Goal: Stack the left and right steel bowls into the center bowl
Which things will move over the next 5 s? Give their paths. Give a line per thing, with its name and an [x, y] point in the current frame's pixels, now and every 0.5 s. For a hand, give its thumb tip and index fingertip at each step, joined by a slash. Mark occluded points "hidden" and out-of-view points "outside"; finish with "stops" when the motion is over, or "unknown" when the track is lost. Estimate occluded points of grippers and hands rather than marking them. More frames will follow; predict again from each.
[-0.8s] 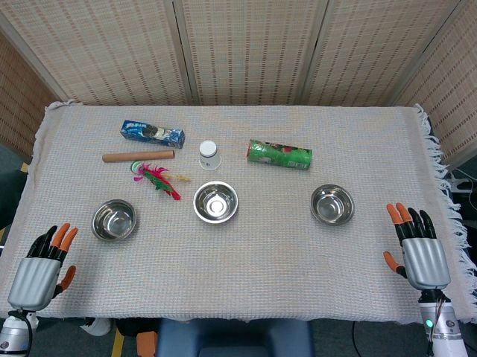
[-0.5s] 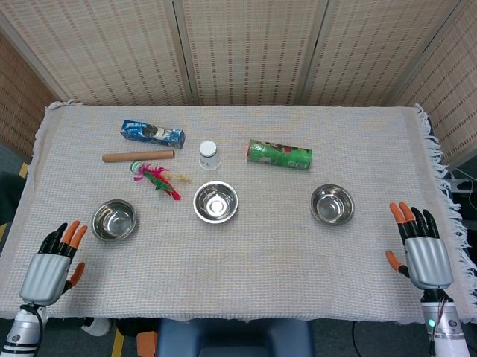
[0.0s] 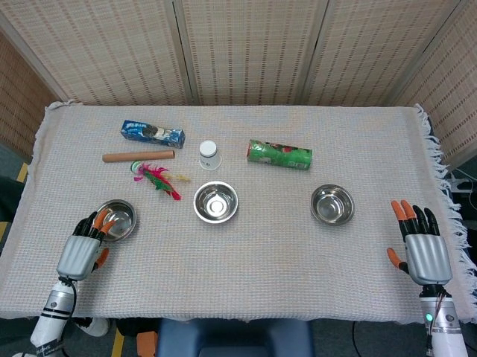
steel bowl: [114, 220] [115, 220] [140, 208] [183, 191] [206, 197] [215, 201] stops
steel bowl: [332, 205] [332, 205] [332, 205] [332, 205] [332, 205] [332, 205] [332, 205] [331, 206] [317, 203] [258, 198] [221, 198]
left robot hand: [107, 249]/[114, 222] [111, 244]/[114, 231] [131, 225]/[134, 217] [172, 207]/[174, 199] [197, 209]/[198, 202] [205, 228]/[218, 202] [126, 237]/[134, 203] [110, 237]/[115, 202] [104, 234]/[108, 199] [94, 231]/[95, 195] [81, 229]/[78, 192]
right robot hand: [389, 249]/[394, 202] [389, 250]/[394, 202] [389, 251]/[394, 202] [399, 246]/[407, 199] [404, 245]/[414, 196] [394, 246]/[401, 198] [349, 236]/[340, 192] [334, 231]/[329, 212] [318, 228]/[315, 215] [265, 222]/[259, 210] [231, 220]/[221, 204]

